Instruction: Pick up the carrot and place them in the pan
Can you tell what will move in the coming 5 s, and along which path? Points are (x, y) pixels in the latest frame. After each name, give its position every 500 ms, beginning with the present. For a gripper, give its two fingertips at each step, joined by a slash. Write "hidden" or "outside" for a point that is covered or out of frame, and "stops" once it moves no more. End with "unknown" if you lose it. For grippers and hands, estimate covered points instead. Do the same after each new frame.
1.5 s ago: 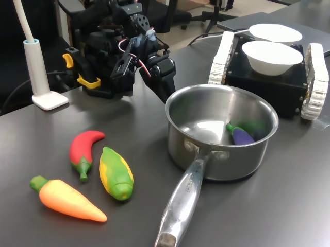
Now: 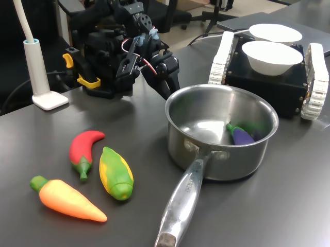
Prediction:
black robot gripper: (175, 104)/(179, 102) (174, 101)/(178, 99) (173, 98)/(177, 96) (171, 94)/(174, 92) (168, 83)/(171, 81) (165, 71)/(168, 68) (156, 65)/(160, 61) (145, 60)/(151, 55) (126, 65)/(140, 57) (94, 86)/(128, 69) (63, 107)/(113, 82)

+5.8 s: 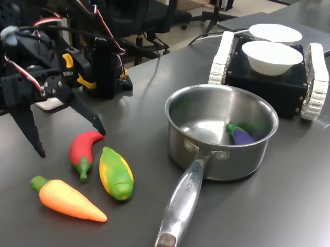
orange toy carrot: (67, 199) (67, 199) (67, 199) (67, 199) (66, 201) (65, 200) (62, 197) (60, 173) (60, 134) (63, 92) (83, 56)
black robot gripper: (44, 157)/(104, 134) (41, 183)/(98, 162) (38, 201)/(94, 181) (37, 212)/(90, 194) (43, 217)/(88, 203) (56, 217)/(80, 210) (60, 215)/(72, 210) (54, 187)/(67, 186) (48, 143)/(64, 148) (50, 100)/(65, 105) (72, 62)/(85, 67)

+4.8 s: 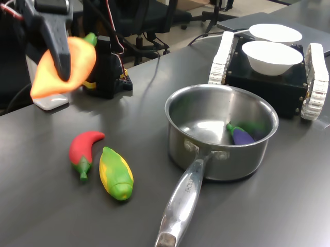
orange toy carrot: (64, 67) (112, 40) (159, 13) (209, 11) (227, 45) (228, 70) (226, 79) (220, 132) (218, 133) stops
black robot gripper: (52, 75)/(65, 80) (103, 44)/(114, 48) (154, 12)/(163, 16) (206, 15)/(216, 17) (221, 58)/(233, 57) (222, 82)/(236, 81) (218, 80)/(242, 64) (207, 67)/(235, 33) (205, 39)/(217, 23) (201, 33)/(204, 29) (193, 62)/(196, 59)

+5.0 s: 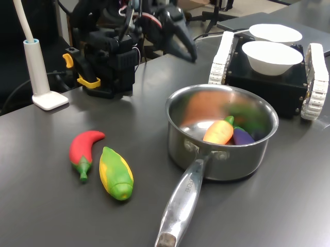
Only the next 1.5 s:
black robot gripper: (193, 62)/(196, 59) (184, 97)/(188, 94) (179, 102)/(184, 100) (179, 102)/(184, 100)

